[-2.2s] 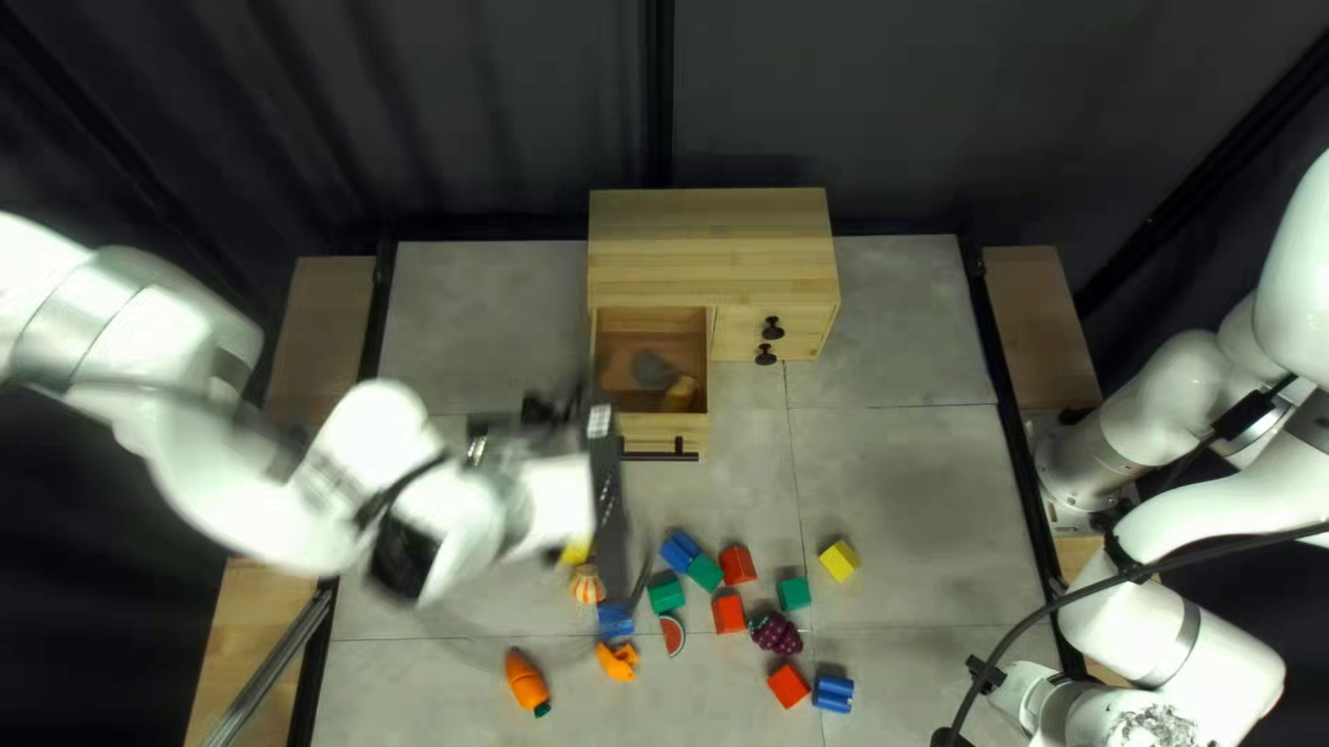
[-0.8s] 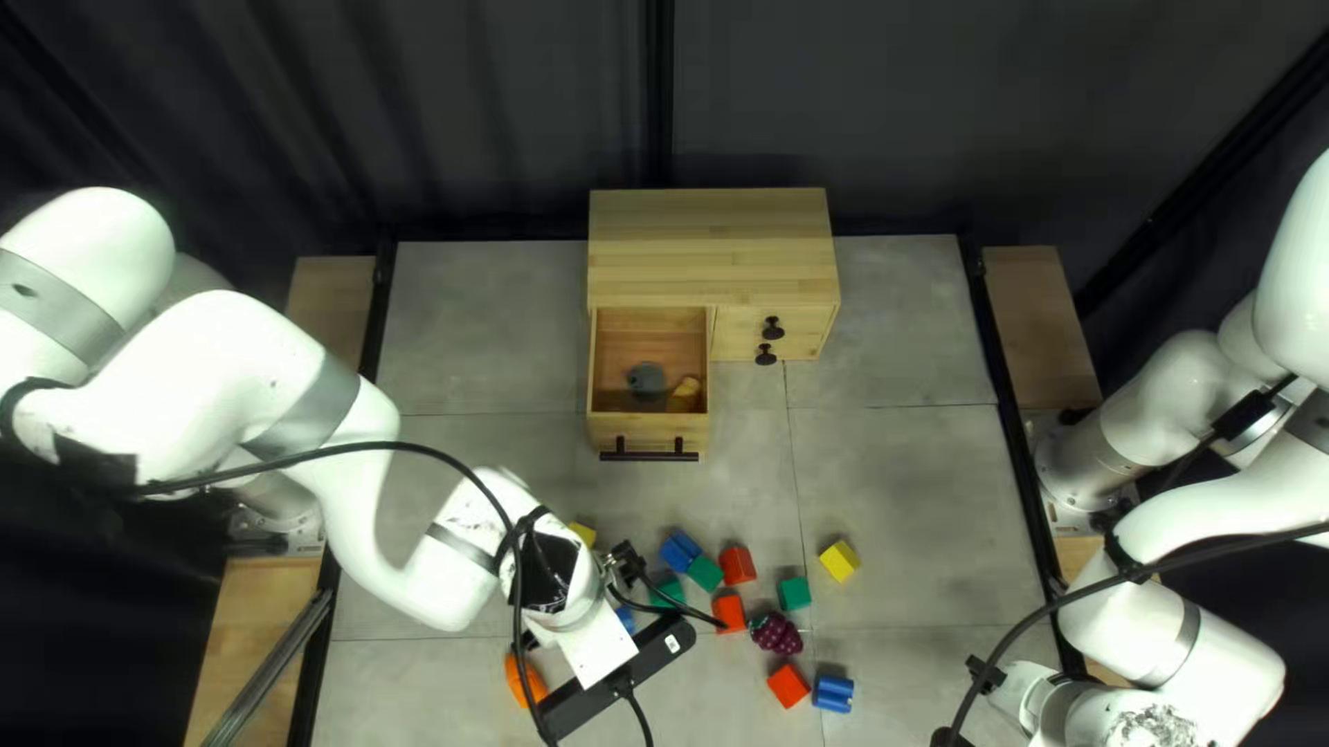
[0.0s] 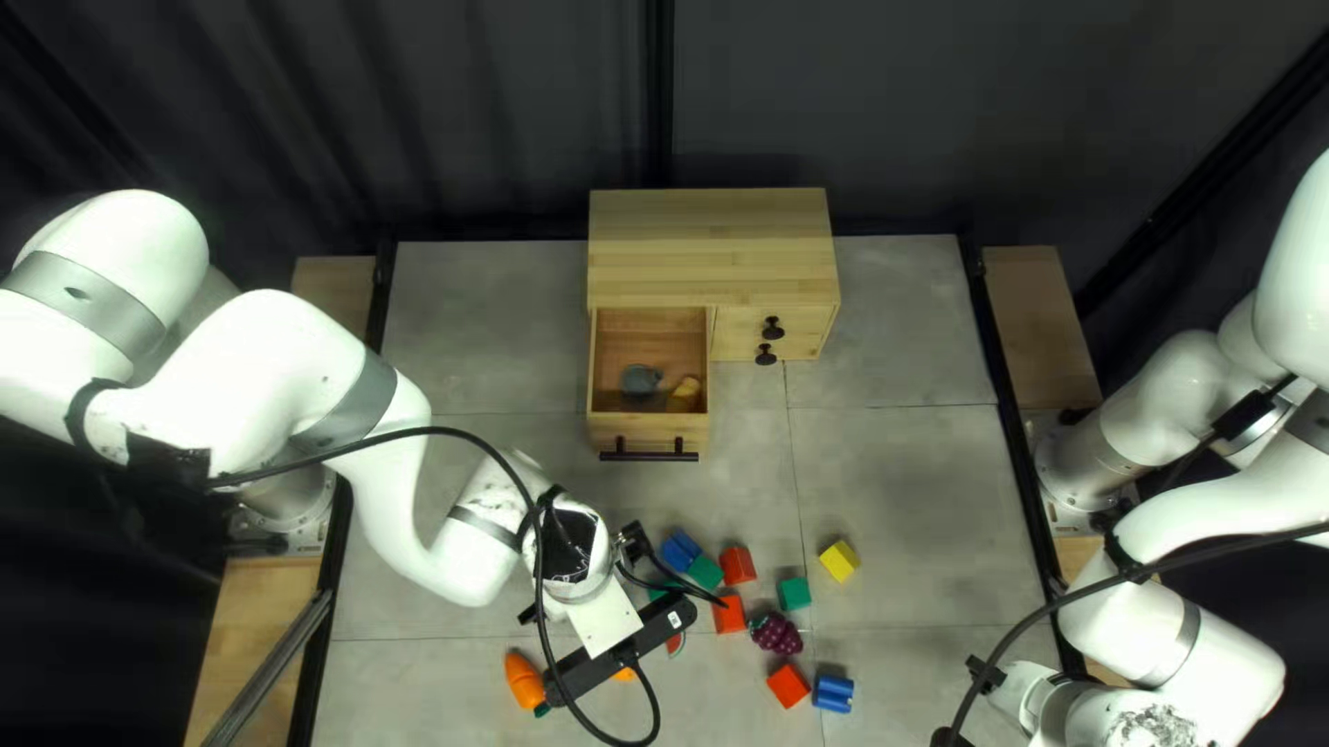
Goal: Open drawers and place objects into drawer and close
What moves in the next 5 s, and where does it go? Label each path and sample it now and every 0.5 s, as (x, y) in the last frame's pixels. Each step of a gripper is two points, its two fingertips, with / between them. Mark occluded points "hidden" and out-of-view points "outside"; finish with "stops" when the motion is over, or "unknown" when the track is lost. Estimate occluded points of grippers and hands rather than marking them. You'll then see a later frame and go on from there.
left gripper: (608, 573)/(573, 598) (608, 544)/(573, 569) (625, 450)/(592, 477) (675, 366)/(650, 399) (656, 338)/(635, 415) (599, 459)/(574, 539) (579, 532)/(541, 607) (565, 591)/(514, 659) (557, 637)/(498, 701) (556, 646)/(496, 709) (550, 648)/(497, 704)

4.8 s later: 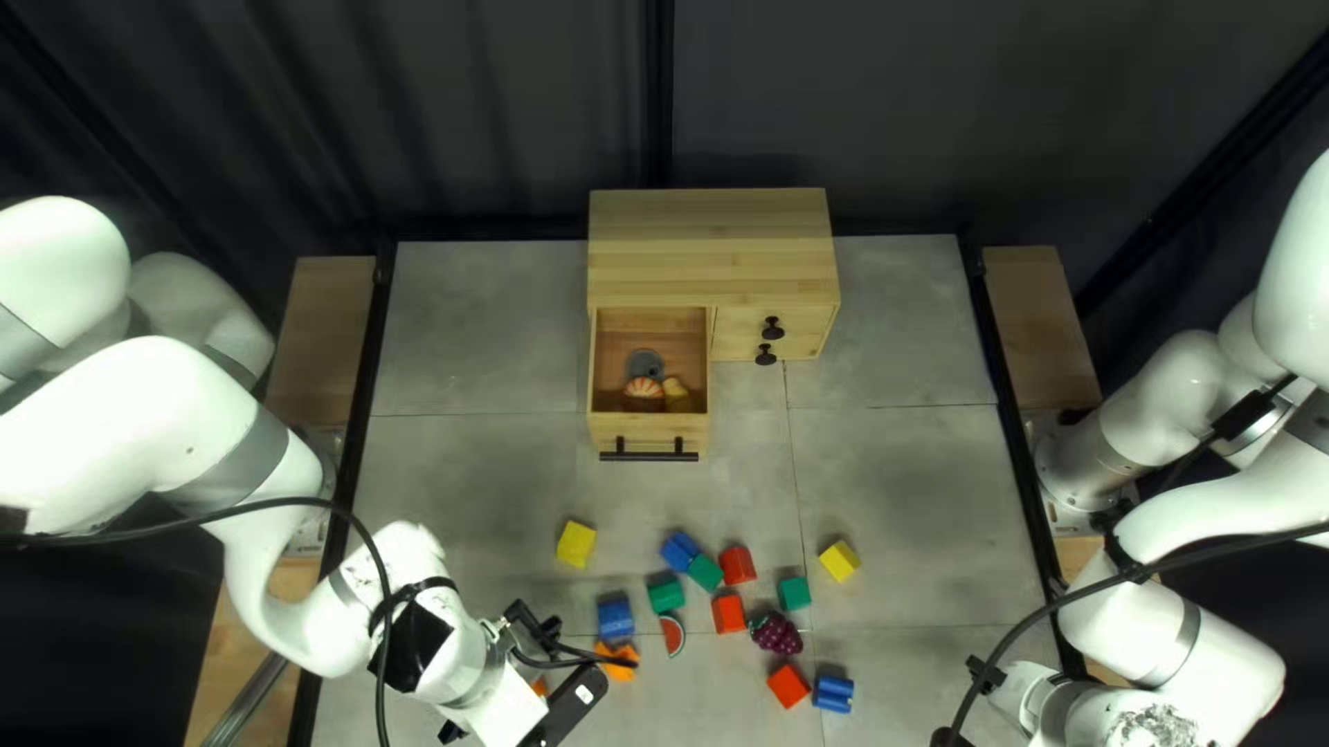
left gripper: (554, 641)/(494, 705) (544, 657)/(500, 702) (538, 666)/(511, 693) (561, 570)/(537, 599) (585, 474)/(563, 505) (632, 378)/(620, 416) (628, 363)/(623, 427) (592, 460)/(568, 545) (592, 478)/(565, 559) (592, 496)/(562, 574) (590, 506)/(561, 582)

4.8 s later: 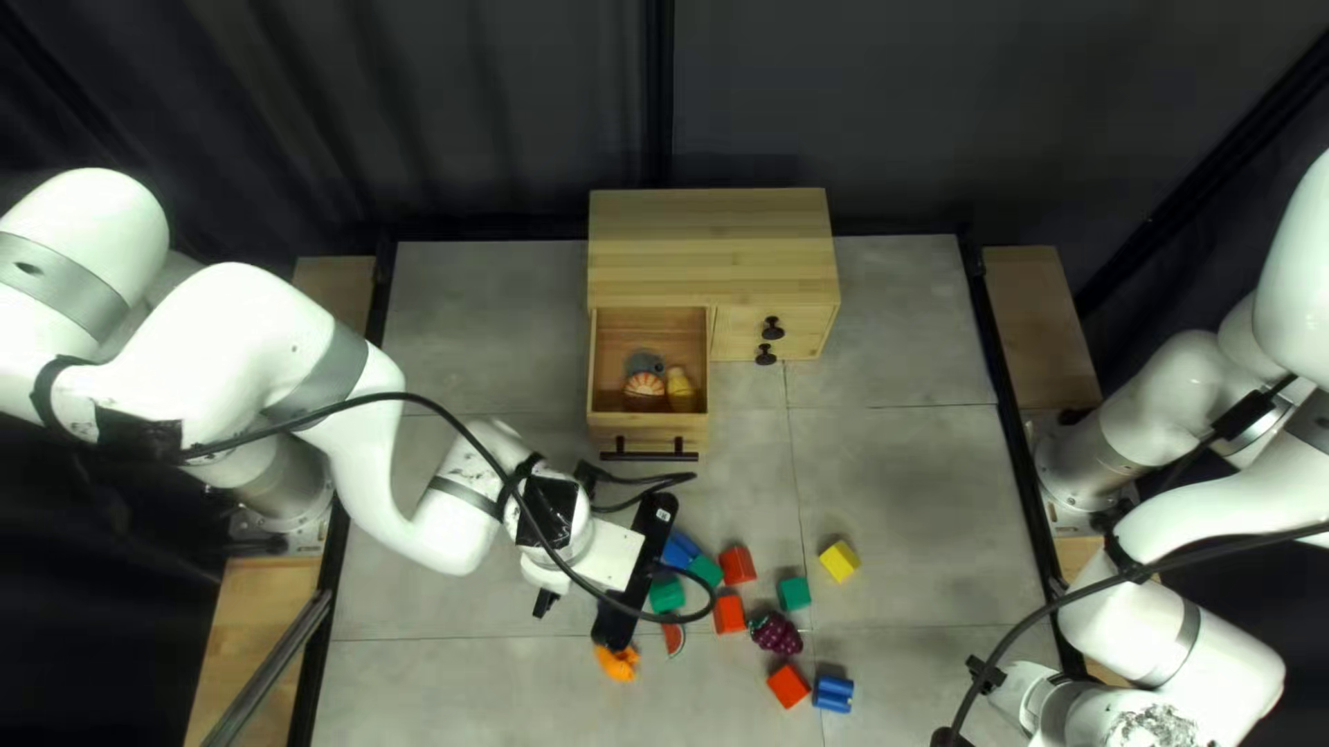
small striped orange pumpkin: (646, 388) (646, 388) (646, 388) (646, 388) (646, 388) (646, 388) hidden hidden (617, 380) stops
left gripper: (592, 506)/(561, 583) (588, 506)/(561, 580) (586, 512)/(563, 574) (585, 520)/(567, 567) (585, 519)/(571, 557) (602, 467)/(589, 505) (634, 359)/(629, 410) (625, 359)/(619, 437) (605, 492)/(550, 563) (618, 567)/(546, 617) (636, 592)/(560, 627)

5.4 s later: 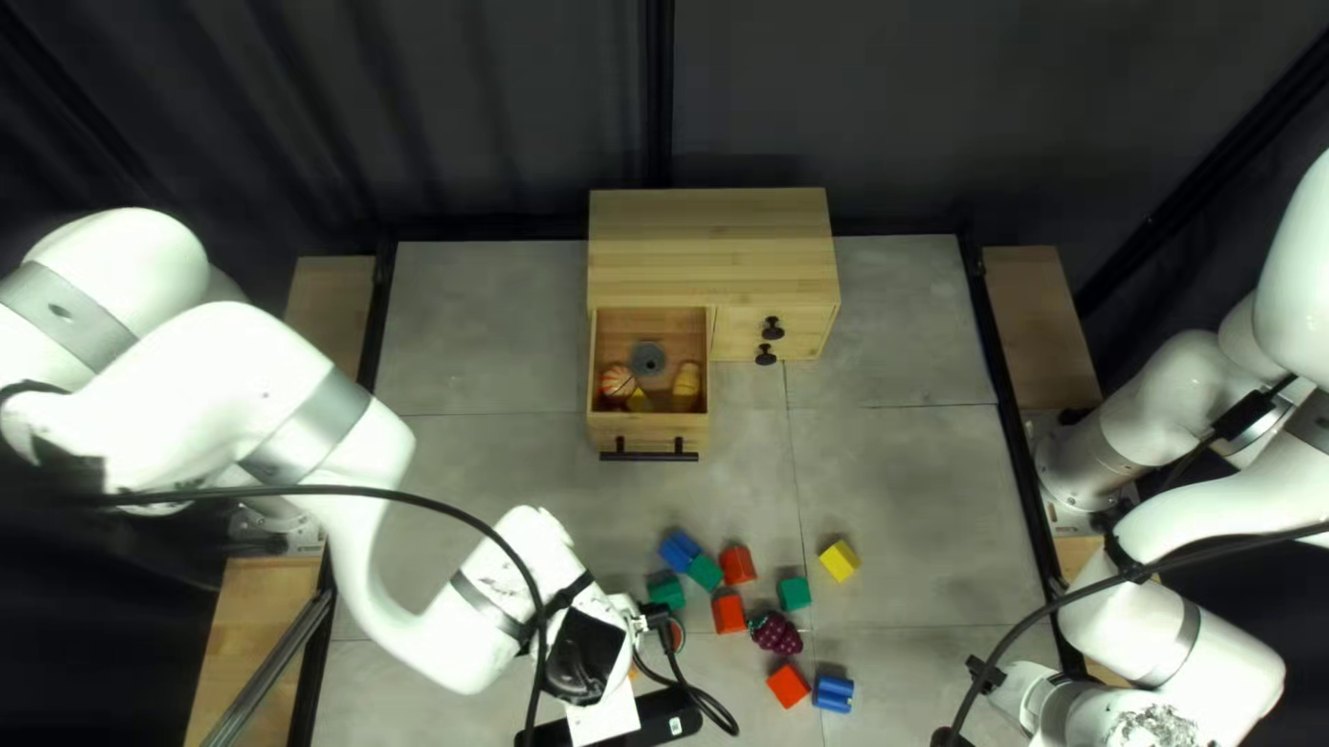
left gripper: (650, 608)/(571, 633) (651, 609)/(574, 631) (651, 609)/(577, 628) (649, 611)/(582, 626) (633, 614)/(596, 622) (633, 614)/(596, 622) (633, 598)/(596, 608) (656, 475)/(608, 507) (679, 353)/(621, 407) (660, 500)/(596, 561) (658, 622)/(590, 674)

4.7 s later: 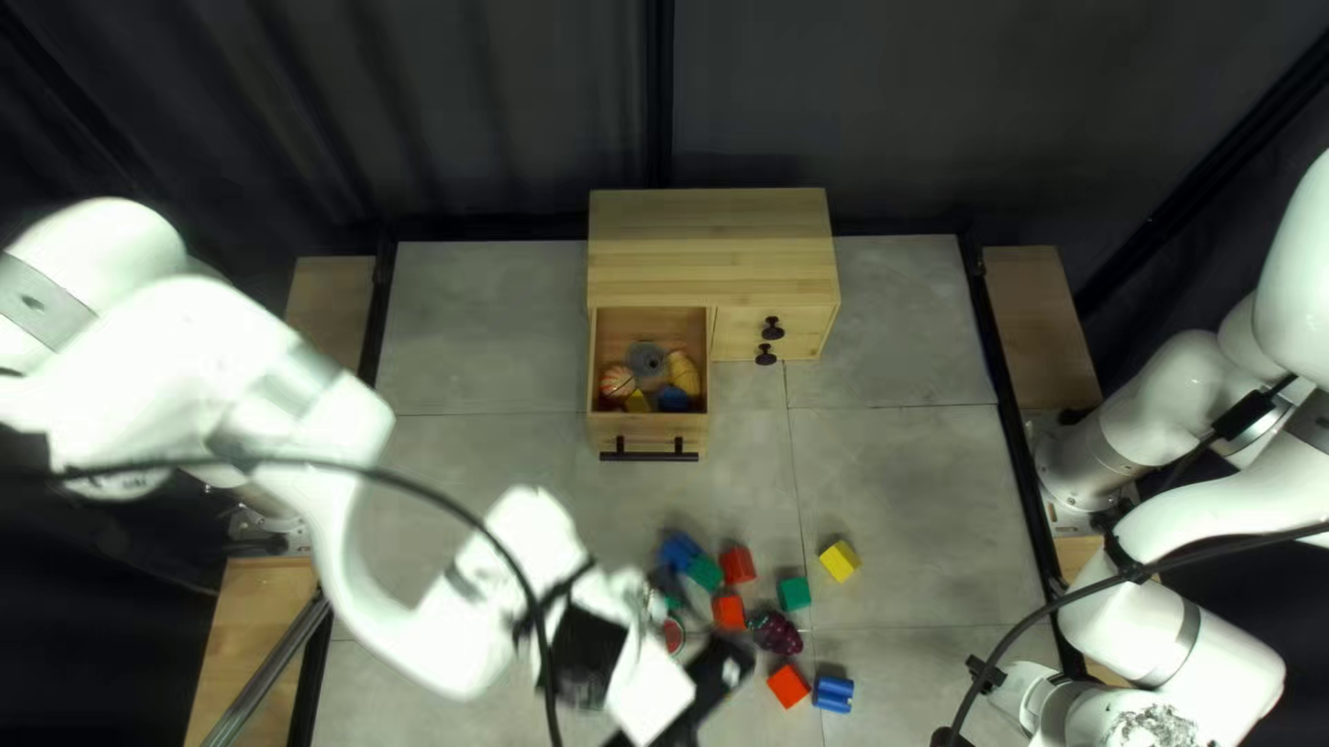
left gripper: (656, 593)/(592, 654) (659, 645)/(589, 690) (660, 649)/(588, 689) (655, 642)/(586, 681) (642, 649)/(595, 675) (635, 652)/(602, 671) (631, 648)/(604, 665) (631, 603)/(604, 620) (639, 558)/(601, 588) (647, 513)/(598, 558) (655, 468)/(594, 528)

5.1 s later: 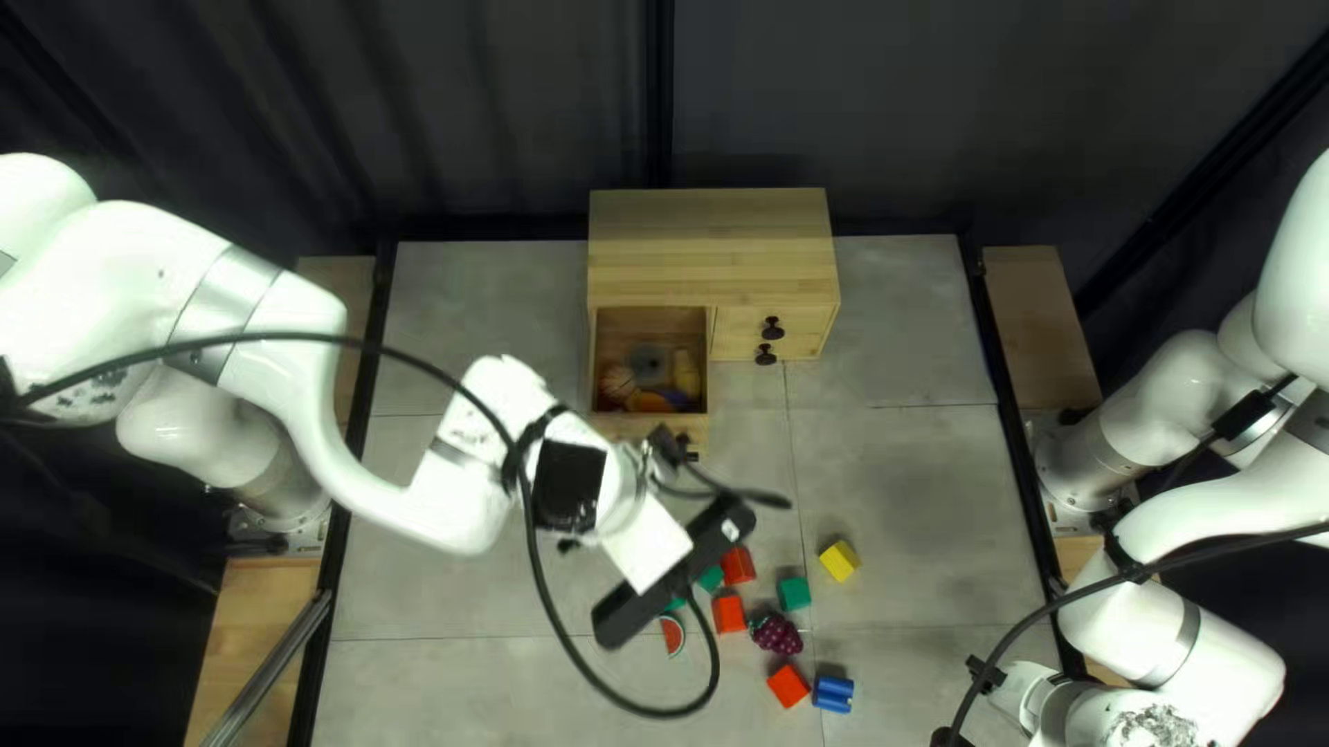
left gripper: (656, 461)/(594, 523) (650, 473)/(610, 545) (643, 485)/(625, 567) (650, 519)/(646, 603) (658, 554)/(666, 636) (656, 551)/(675, 631) (653, 548)/(684, 626) (647, 541)/(692, 612) (636, 543)/(698, 602) (634, 571)/(699, 623) (635, 571)/(698, 620)

